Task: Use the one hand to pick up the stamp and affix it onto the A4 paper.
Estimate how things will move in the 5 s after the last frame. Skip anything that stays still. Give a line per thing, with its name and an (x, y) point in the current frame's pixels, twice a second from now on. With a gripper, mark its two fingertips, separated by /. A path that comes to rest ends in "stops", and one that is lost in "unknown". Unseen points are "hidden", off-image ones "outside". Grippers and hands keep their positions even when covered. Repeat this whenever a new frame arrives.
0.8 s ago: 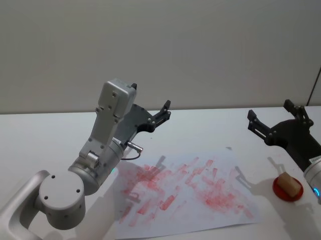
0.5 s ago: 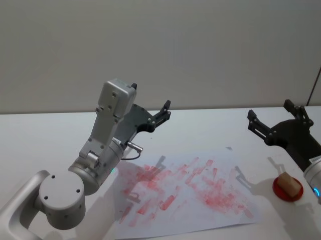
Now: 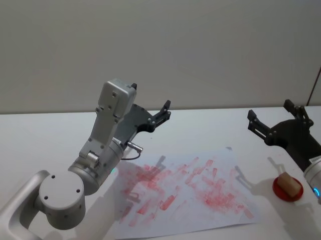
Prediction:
wooden stamp: (289, 185) (289, 185) (289, 185) (289, 185) (289, 185) (289, 185) (289, 185) (289, 185) (289, 185) (278, 173) (263, 158)
robot's right gripper: (250, 115)/(284, 104) (250, 115)/(284, 104) (255, 118)/(289, 108) (273, 150)/(309, 142) (276, 187)/(310, 180) (277, 200)/(312, 192) (280, 196)/(314, 187) (278, 191)/(305, 183) (283, 188)/(296, 184) (286, 186)/(293, 184) (276, 166)/(283, 163)

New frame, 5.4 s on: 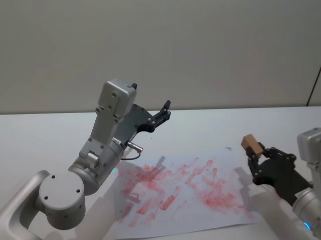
wooden stamp: (252, 146) (243, 159) (235, 171) (231, 172) (236, 149) (260, 140) (286, 159) (299, 174) (300, 179) (299, 182) (297, 186)
robot's right gripper: (251, 151)/(258, 148) (229, 160)/(235, 157) (229, 178)/(235, 175) (229, 180)/(235, 176) (230, 154)/(236, 151) (257, 138)/(265, 136) (284, 166)/(292, 164) (297, 178)/(305, 176) (293, 185)/(301, 183) (284, 189)/(300, 184) (276, 192)/(306, 184)

